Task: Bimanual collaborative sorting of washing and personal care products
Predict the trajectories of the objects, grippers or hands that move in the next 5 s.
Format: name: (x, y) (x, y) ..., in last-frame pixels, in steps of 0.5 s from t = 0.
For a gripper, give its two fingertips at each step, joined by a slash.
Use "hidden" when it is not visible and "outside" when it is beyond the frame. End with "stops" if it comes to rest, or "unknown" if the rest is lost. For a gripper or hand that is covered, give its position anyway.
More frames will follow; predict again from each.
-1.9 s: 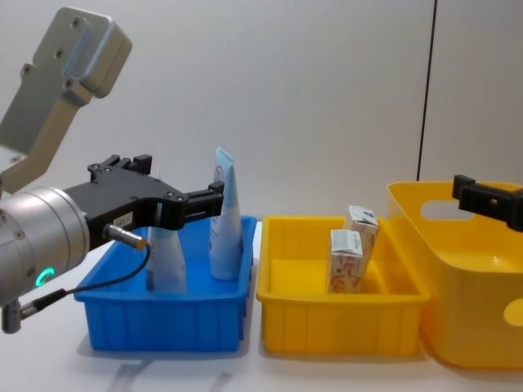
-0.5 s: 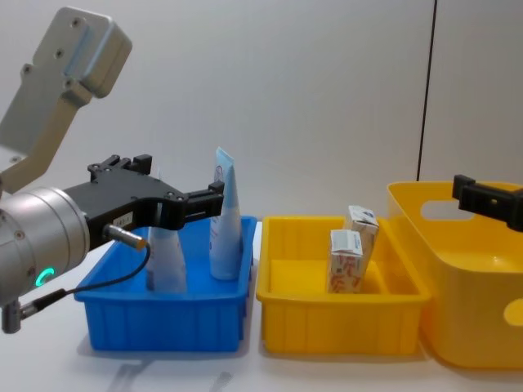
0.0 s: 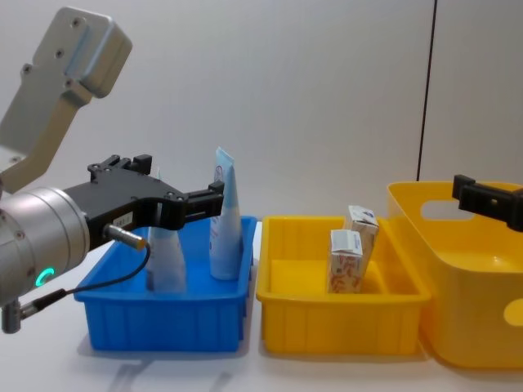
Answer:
light blue and white cleanser tube: (166, 244) (166, 244) (166, 244) (166, 244) (166, 244) (166, 244) (166, 244) (165, 244) (162, 243) (165, 224) (186, 171)
left gripper: (145, 165)/(219, 198) (147, 164)/(220, 196) (131, 173)/(206, 198) (126, 190)/(199, 207) (123, 205)/(194, 216) (124, 217)/(191, 225) (128, 227)/(191, 231) (135, 231)/(190, 233) (150, 232)/(181, 234) (163, 212)/(181, 214) (185, 158)/(202, 159)

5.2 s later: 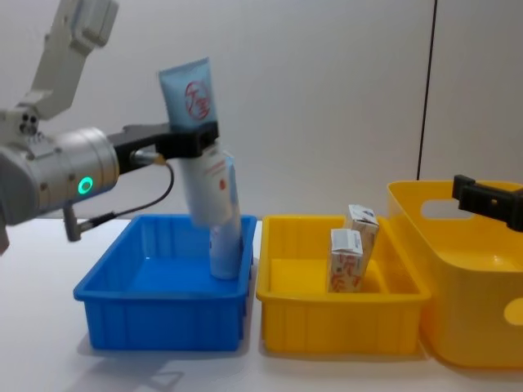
light blue and white cleanser tube: (199, 144) (246, 122) (281, 138) (291, 144) (294, 146) (295, 146) (295, 146) (295, 146) (291, 147) (294, 146) (325, 140)
left gripper: (198, 131)/(215, 131) (247, 110)/(263, 109) (284, 123)/(300, 121) (295, 128)/(310, 126) (298, 129)/(314, 128) (298, 130)/(315, 128) (298, 130)/(315, 128) (298, 130)/(315, 128) (296, 129)/(312, 127) (298, 129)/(315, 127) (293, 130)/(320, 126)
right gripper: (458, 188)/(521, 177) (458, 188)/(521, 177) (458, 188)/(521, 177) (445, 191)/(514, 178) (400, 199)/(470, 179) (350, 204)/(419, 176) (306, 206)/(371, 171) (270, 202)/(332, 165) (272, 192)/(304, 172) (284, 188)/(310, 172) (320, 179)/(344, 168)

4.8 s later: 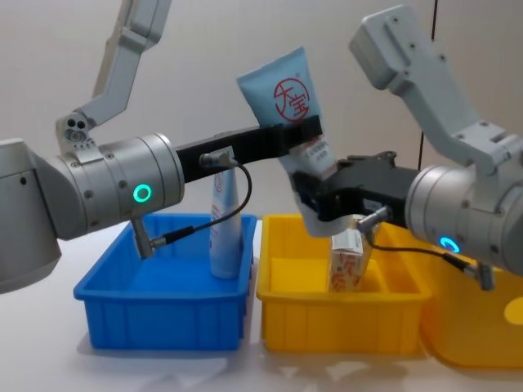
light blue and white cleanser tube: (302, 143) (353, 134) (373, 119) (448, 83) (521, 95) hidden (521, 149) (511, 202) (497, 264) (491, 289) (491, 289)
left gripper: (297, 129)/(318, 126) (287, 131)/(325, 126) (273, 135)/(333, 125) stops
right gripper: (297, 183)/(320, 171) (348, 172)/(370, 162) (365, 156)/(387, 149) (438, 119)/(460, 114) (521, 129)/(521, 124) outside outside outside (489, 171)/(521, 171) (472, 160)/(521, 162) (436, 162)/(506, 164)

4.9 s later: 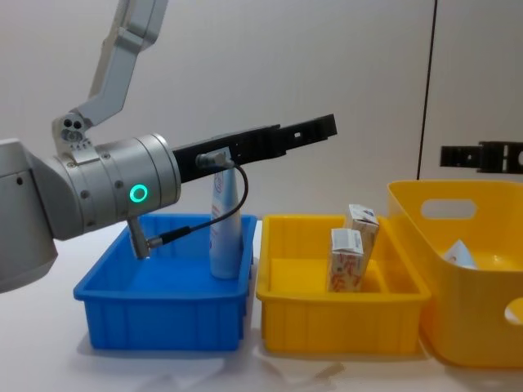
right gripper: (444, 156)/(514, 159) (403, 188)/(473, 185) (368, 221)/(438, 212) (342, 249)/(410, 235) (322, 261)/(388, 247) (316, 266)/(379, 253) (315, 272)/(376, 260) (312, 278)/(372, 265) (311, 280)/(370, 267) (325, 275)/(365, 266) (332, 271)/(363, 265)

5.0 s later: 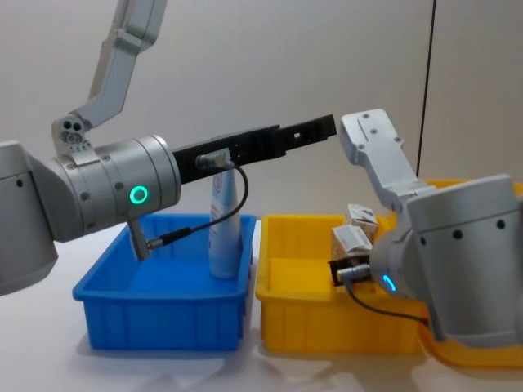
white carton with orange leaf pattern: (350, 266) (384, 216) (418, 166) (453, 116) (492, 136) (521, 161) (521, 205) (521, 249) (517, 275) stops
right gripper: (332, 271)/(363, 265) (370, 215)/(401, 209) (408, 158)/(440, 154) (446, 101)/(479, 99) (486, 117)/(503, 116) (519, 138)/(521, 138) (521, 175)/(521, 175) (515, 192)/(521, 193) (507, 203)/(521, 204) (502, 180)/(521, 181) (501, 152)/(521, 155)

